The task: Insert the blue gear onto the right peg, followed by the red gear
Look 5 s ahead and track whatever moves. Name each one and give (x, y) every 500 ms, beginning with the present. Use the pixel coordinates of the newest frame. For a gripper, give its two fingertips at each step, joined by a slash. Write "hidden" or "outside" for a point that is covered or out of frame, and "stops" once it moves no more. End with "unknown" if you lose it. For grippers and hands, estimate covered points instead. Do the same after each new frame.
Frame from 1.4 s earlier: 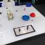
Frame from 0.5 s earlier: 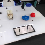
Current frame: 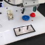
blue gear: (26, 18) (26, 18) (26, 18) (26, 18) (28, 17) (30, 15) (31, 17) (31, 20) (30, 22) (30, 24) (29, 25)
gripper: (20, 13)/(32, 12) (19, 19)/(30, 18) (19, 21)/(30, 20) (20, 21)/(29, 20) (22, 19)/(29, 18) (24, 17)/(32, 16) (24, 18)/(33, 17) (23, 22)/(33, 21) (22, 27)/(33, 26) (21, 29)/(32, 28) (21, 28)/(31, 26)

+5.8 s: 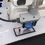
blue gear: (29, 25) (28, 24) (28, 25) (29, 26) (29, 26) (29, 26) (29, 26) (29, 27) (28, 28) (28, 29) (28, 29)
gripper: (20, 29)/(31, 27) (19, 27)/(30, 25) (19, 29)/(30, 28) (20, 29)/(30, 28) (20, 29)/(30, 28) (21, 29)/(31, 27) (21, 29)/(31, 28) (20, 31)/(30, 30) (20, 34)/(30, 32) (21, 32)/(31, 30) (20, 24)/(34, 22)

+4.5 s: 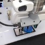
red gear: hidden hidden (33, 15) (33, 15) (33, 15) (33, 15) (33, 15) (33, 15) (34, 15) (34, 14) (36, 12)
gripper: (21, 32)/(31, 30) (20, 24)/(34, 22) (23, 18)/(35, 17) (27, 16)/(38, 14) (30, 15)/(40, 14) (29, 17)/(38, 16) (27, 18)/(36, 17) (27, 18)/(36, 17) (29, 17)/(34, 17) (31, 15)/(35, 15) (31, 14)/(36, 14)

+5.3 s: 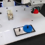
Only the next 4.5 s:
red gear: (36, 12) (36, 12) (36, 13) (34, 17) (33, 22) (31, 25) (30, 25) (30, 25) (29, 26) (28, 27)
gripper: (32, 13)/(37, 13) (32, 13)/(38, 12) (30, 14)/(37, 13) (28, 19)/(35, 18) (26, 25)/(33, 24) (24, 28)/(31, 27) (23, 28)/(31, 27) (23, 26)/(31, 25) (22, 28)/(29, 27) (21, 29)/(28, 28)

